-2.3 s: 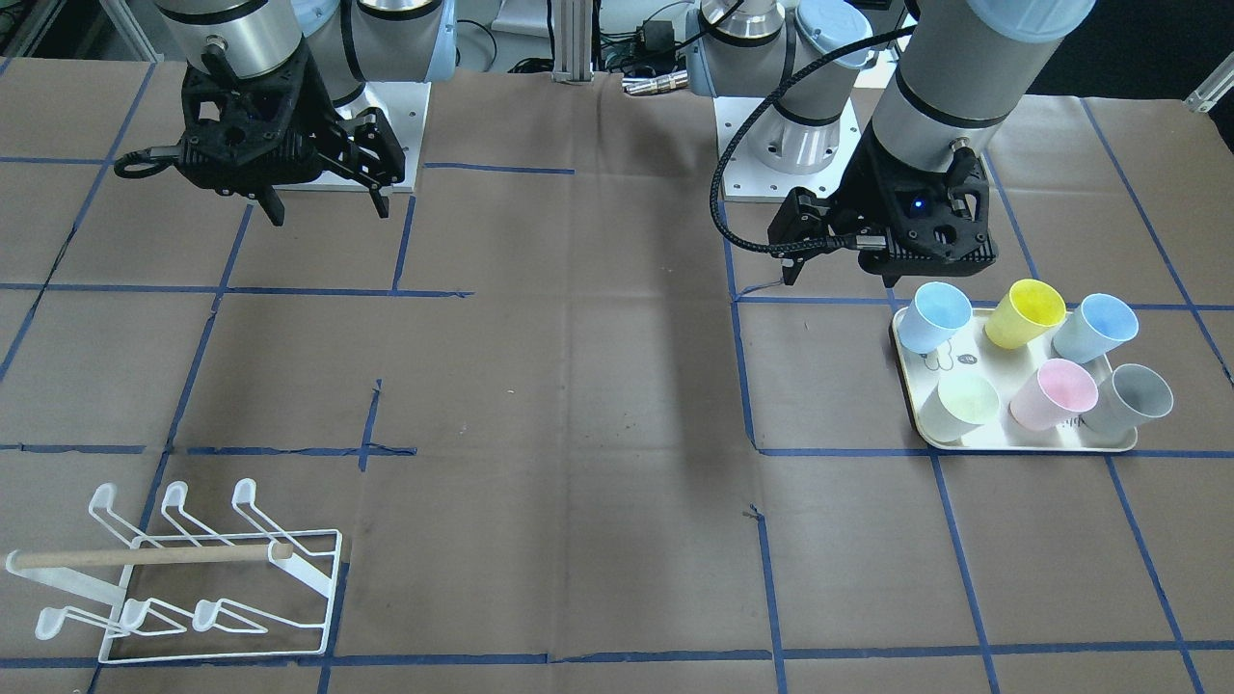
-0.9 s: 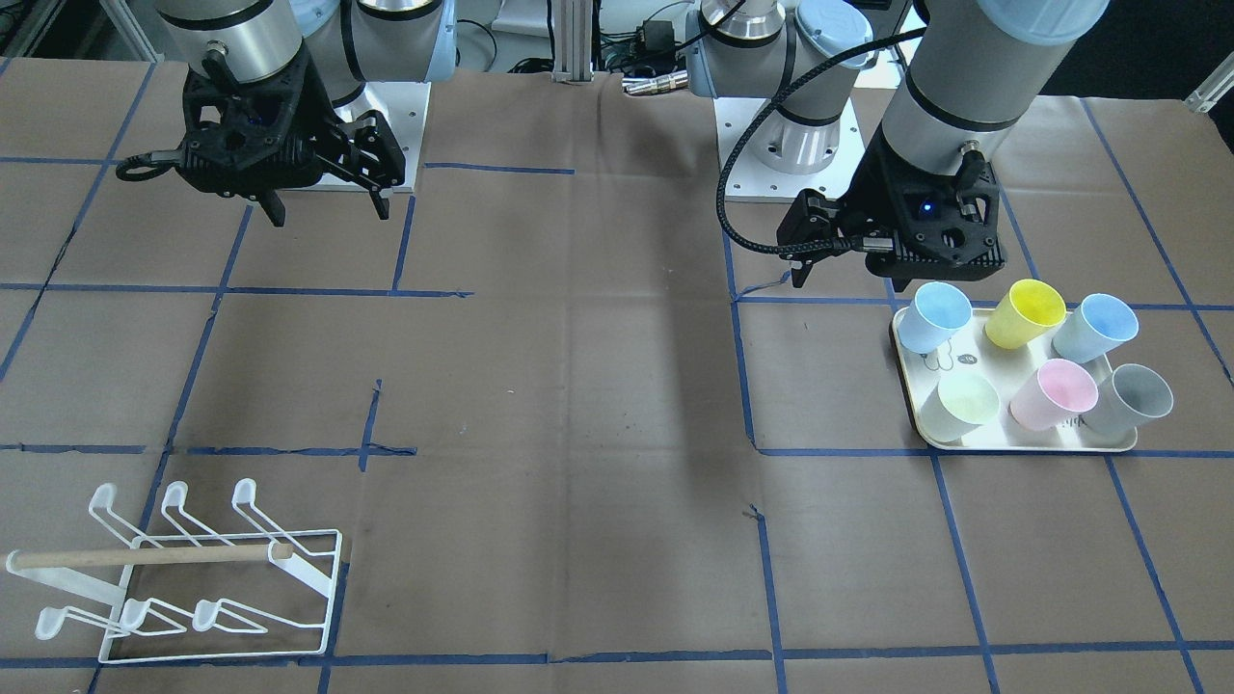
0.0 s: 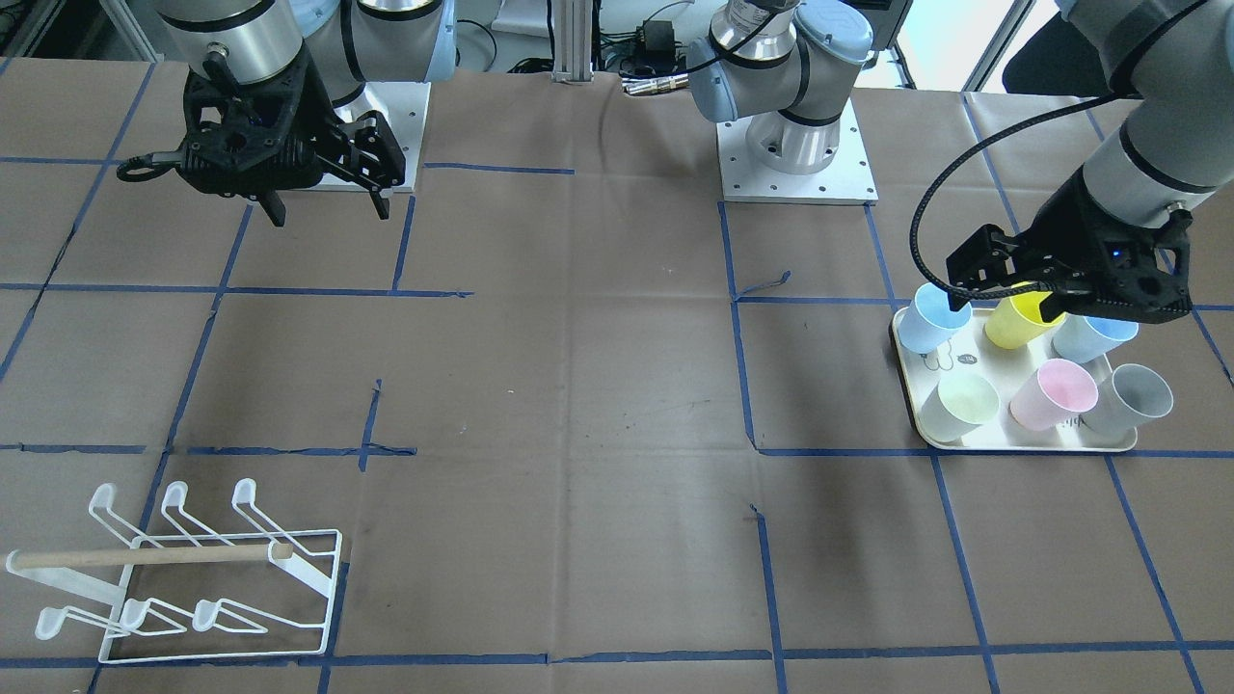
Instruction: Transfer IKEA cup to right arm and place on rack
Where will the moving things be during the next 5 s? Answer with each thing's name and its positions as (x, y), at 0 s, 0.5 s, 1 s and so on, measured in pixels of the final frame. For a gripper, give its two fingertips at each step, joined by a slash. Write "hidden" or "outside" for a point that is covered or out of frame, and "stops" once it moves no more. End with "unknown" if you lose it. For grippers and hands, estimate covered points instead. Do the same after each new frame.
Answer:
white plastic cup: (958, 405) (958, 405) (958, 405) (958, 405) (958, 405) (964, 403) (1003, 394) (1041, 385) (1077, 381) (1054, 404) (962, 457)
robot's left gripper: (1037, 314)/(953, 304) (1030, 334)/(950, 325) (985, 387)/(914, 381) (961, 397)/(895, 392) (964, 394)/(899, 392) (958, 398)/(908, 396) (939, 400)/(937, 400) (1003, 374)/(1001, 374) (1065, 347)/(1062, 347) (1044, 398)/(1041, 397) (953, 468)/(950, 467)
robot's right gripper: (383, 215)/(289, 221) (383, 214)/(289, 221) (384, 215)/(289, 222) (385, 217)/(291, 223) (385, 217)/(292, 224) (384, 219)/(291, 226) (384, 221)/(291, 228) (381, 221)/(288, 227) (372, 252)/(272, 259) (436, 288)/(343, 306) (483, 291)/(423, 317)

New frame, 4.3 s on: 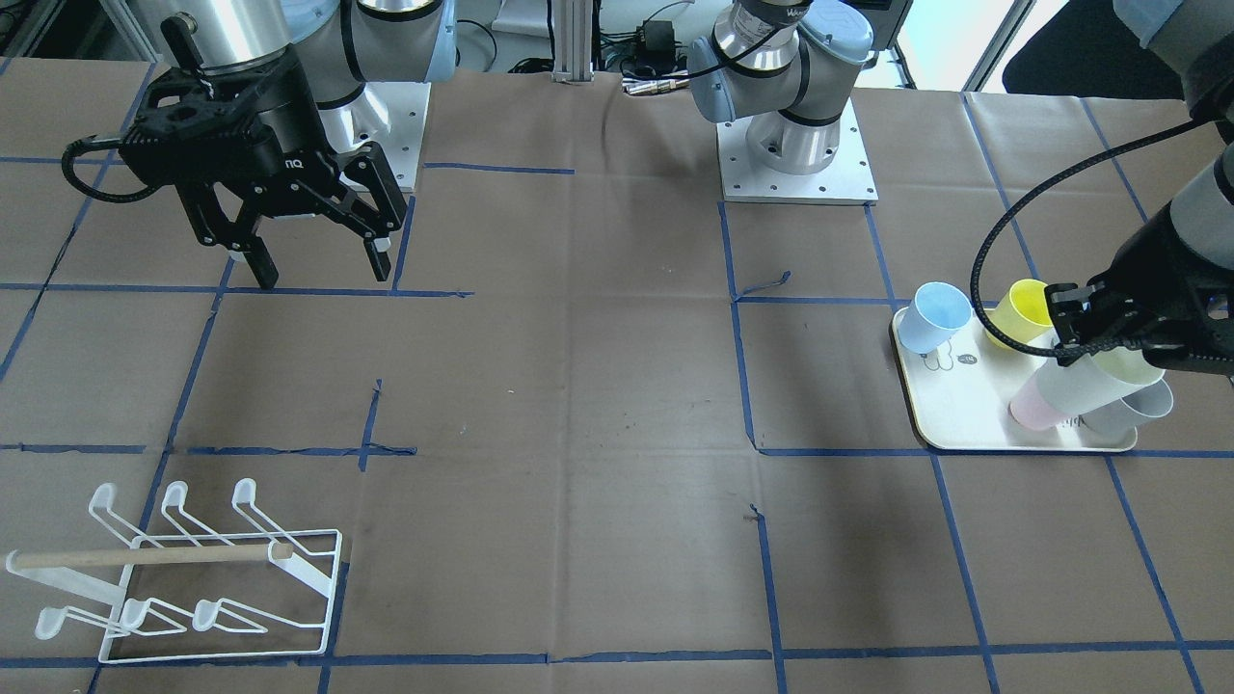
white plastic cup: (1095, 380) (1004, 433) (912, 486) (797, 452) (672, 385) (621, 366) (609, 369) stops
robot's left gripper: (1065, 358)/(1062, 358) (995, 443)/(992, 442) (891, 475)/(888, 474) (739, 419)/(737, 417) (633, 338)/(631, 336) (605, 329)/(603, 327) (598, 341)/(597, 339) stops
robot's right gripper: (384, 277)/(282, 285) (478, 285)/(404, 311) (476, 312)/(435, 337) (471, 350)/(476, 368) (494, 367)/(511, 393) (520, 364)/(533, 387) (537, 371)/(546, 389) (552, 376)/(562, 389) (565, 382)/(573, 393) (581, 394)/(586, 402) (590, 398)/(594, 406)

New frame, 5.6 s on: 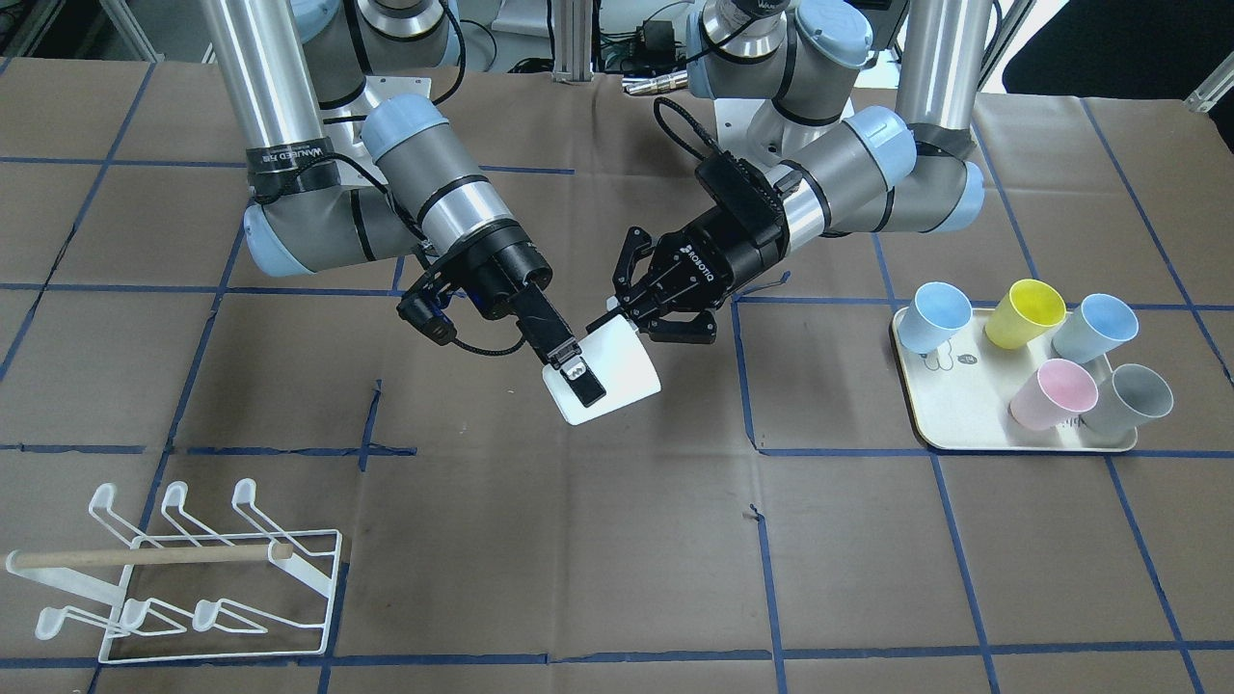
white plastic cup: (602, 370) (604, 367) (601, 366) (588, 371) (524, 391) (438, 425) (346, 464) (235, 517) (145, 582) (140, 624) (164, 622)
robot's left gripper: (590, 339)/(589, 337) (591, 340)/(588, 336) (617, 360)/(580, 310) (677, 372)/(613, 301) (780, 384)/(702, 321) (855, 422)/(768, 376) (865, 410)/(772, 392) (888, 309)/(796, 303) (886, 254)/(795, 251) (882, 249)/(795, 246) (937, 239)/(860, 234)
robot's right gripper: (594, 399)/(596, 407) (601, 398)/(602, 405) (601, 396)/(603, 403) (588, 402)/(591, 409) (516, 426)/(526, 435) (467, 433)/(435, 463) (395, 472)/(327, 498) (250, 527)/(169, 540) (169, 611)/(83, 621) (158, 666)/(72, 676) (192, 659)/(113, 668)

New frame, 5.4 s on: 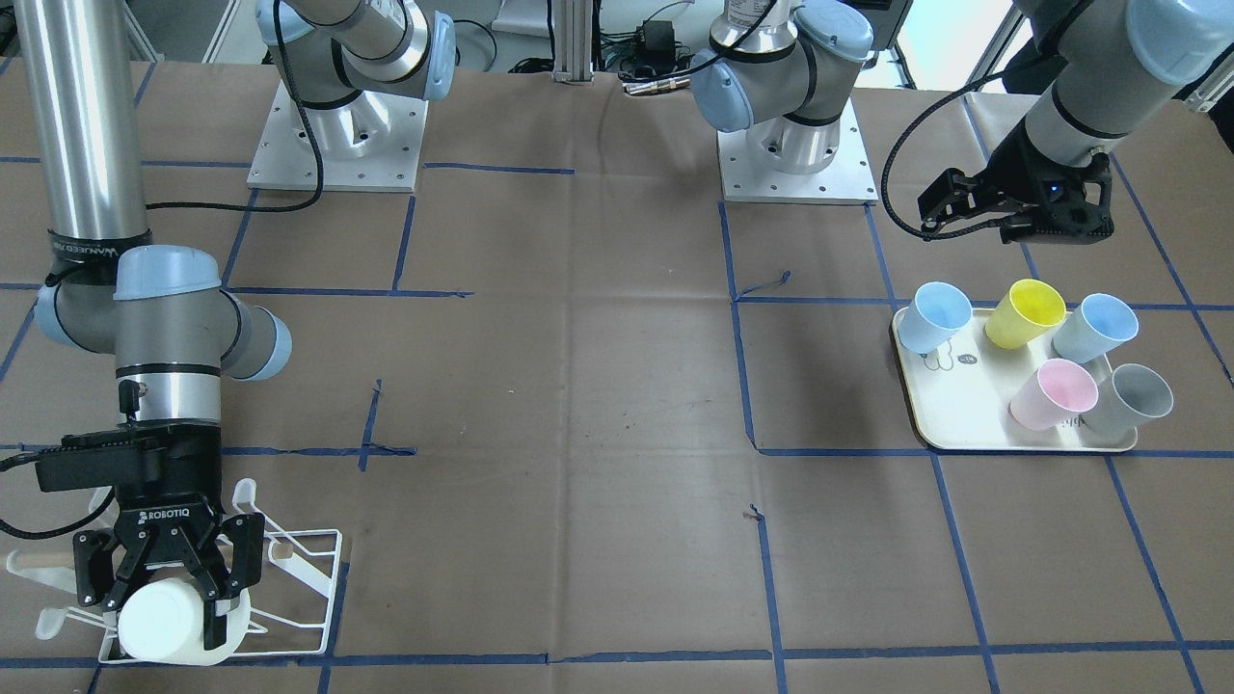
white plastic cup: (183, 621) (219, 619) stops
light blue plastic cup: (935, 316) (935, 316) (935, 316) (935, 316) (934, 317) (933, 318) (948, 313) (973, 304) (1029, 312) (1090, 323) (1035, 388)
robot's left gripper: (994, 237)/(923, 235) (989, 244)/(921, 242) (967, 270)/(902, 267) (956, 306)/(894, 302) (936, 314)/(877, 309) (938, 309)/(880, 305) (912, 309)/(903, 309) (948, 295)/(946, 295) (1042, 248)/(1040, 248) (1068, 290)/(1066, 290) (1023, 389)/(1020, 388)
robot's right gripper: (209, 649)/(133, 658) (219, 641)/(130, 651) (219, 632)/(112, 644) (201, 614)/(82, 629) (319, 570)/(199, 601) (430, 519)/(323, 563) (495, 476)/(430, 525) (533, 453)/(497, 496) (559, 442)/(533, 475) (588, 427)/(567, 456) (587, 421)/(574, 446)

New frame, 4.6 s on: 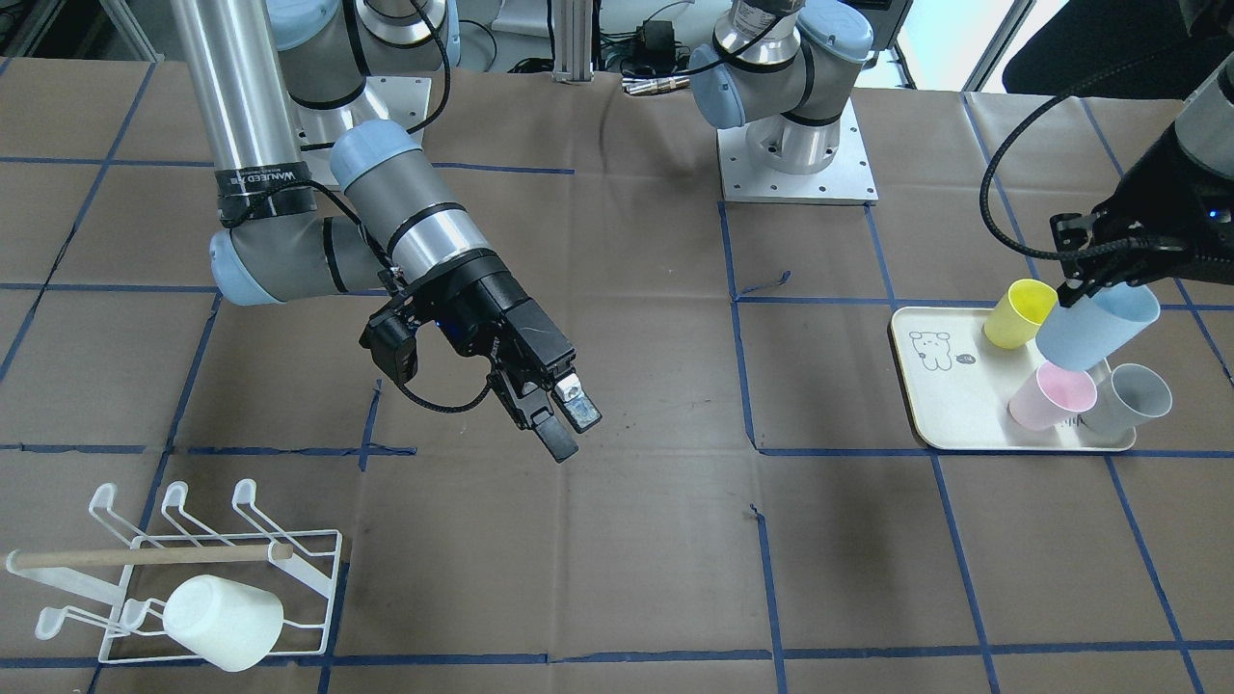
light blue plastic cup: (1097, 324) (1027, 397) (957, 469) (867, 469) (769, 440) (695, 432) (664, 428) (656, 422) stops
robot's left gripper: (1065, 302)/(1063, 302) (1016, 397)/(1013, 396) (941, 449)/(938, 448) (831, 416)/(829, 414) (746, 397)/(744, 396) (681, 399)/(678, 397) (646, 393)/(644, 392) (640, 386)/(638, 384) stops
robot's right gripper: (588, 427)/(569, 454) (586, 420)/(573, 445) (580, 420)/(571, 444) (581, 418)/(571, 439) (575, 421)/(565, 442) (564, 419)/(556, 444) (559, 428)/(551, 450) (563, 447)/(558, 462) (582, 449)/(576, 460) (598, 442)/(592, 453) (620, 431)/(610, 443)

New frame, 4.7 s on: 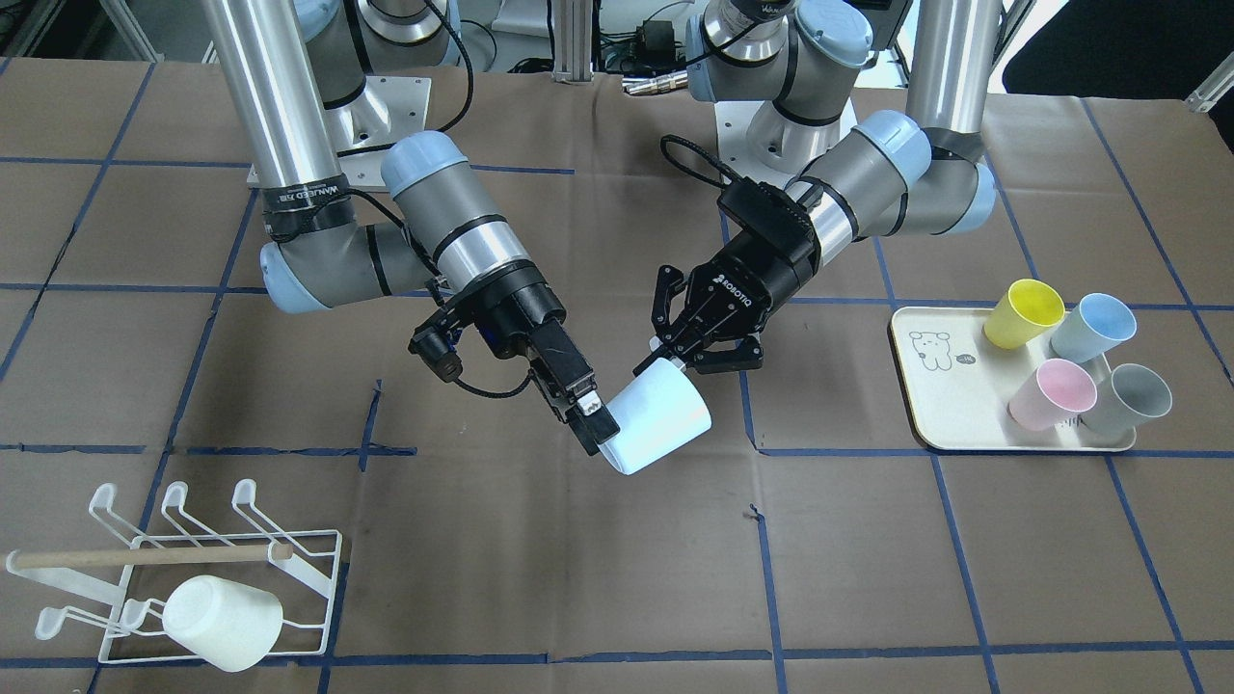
light blue plastic cup: (650, 416) (649, 416) (648, 416) (648, 416) (646, 415) (648, 413) (612, 427) (548, 453) (484, 478) (388, 512) (254, 554)
robot's left gripper: (638, 382)/(637, 381) (638, 382)/(636, 380) (636, 382)/(634, 380) (636, 381)/(634, 379) (635, 380)/(634, 378) (636, 380)/(634, 378) (662, 398)/(624, 360) (729, 409)/(656, 346) (896, 435)/(806, 379) (940, 474)/(847, 419) (912, 504)/(807, 460)
robot's right gripper: (607, 438)/(599, 449) (629, 425)/(618, 439) (638, 423)/(627, 437) (641, 432)/(631, 444) (642, 436)/(632, 448) (647, 440)/(638, 449) (646, 440)/(638, 449) (596, 463)/(593, 472) (493, 499)/(484, 515) (406, 529)/(364, 555) (282, 566)/(211, 589)

